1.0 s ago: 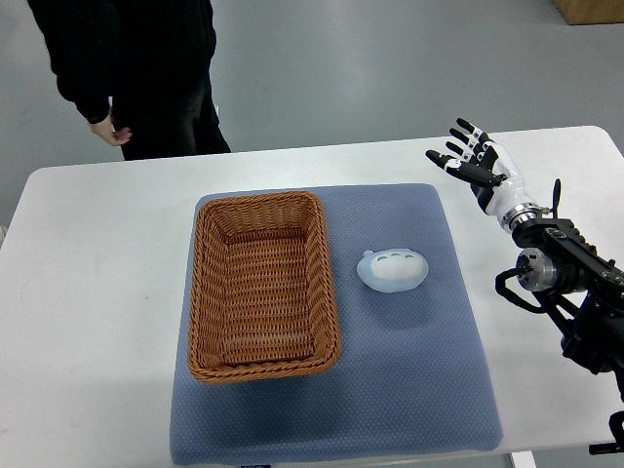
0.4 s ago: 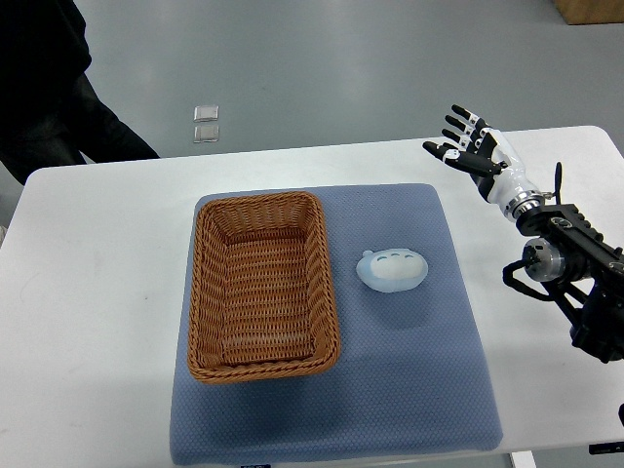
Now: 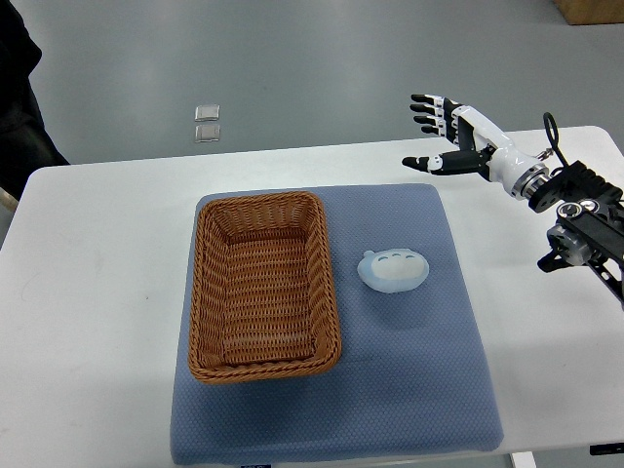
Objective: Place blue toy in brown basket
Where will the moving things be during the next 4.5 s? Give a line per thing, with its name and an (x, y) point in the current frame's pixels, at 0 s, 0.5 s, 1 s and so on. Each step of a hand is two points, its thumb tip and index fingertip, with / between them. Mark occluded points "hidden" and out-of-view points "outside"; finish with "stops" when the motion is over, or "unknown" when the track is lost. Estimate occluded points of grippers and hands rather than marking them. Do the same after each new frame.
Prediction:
light blue plush toy: (392, 270) (392, 270) (392, 270) (394, 271) (361, 235) (320, 190) (295, 248) (264, 281) stops
five-fingered robot hand: (403, 162)/(411, 97) (409, 247)/(371, 184) (397, 295)/(348, 242) (399, 295)/(358, 259) (363, 255)/(330, 224) (318, 209)/(290, 178) (304, 214)/(265, 167) (325, 168)/(305, 102) (411, 139)/(438, 97) (419, 155)/(449, 130)

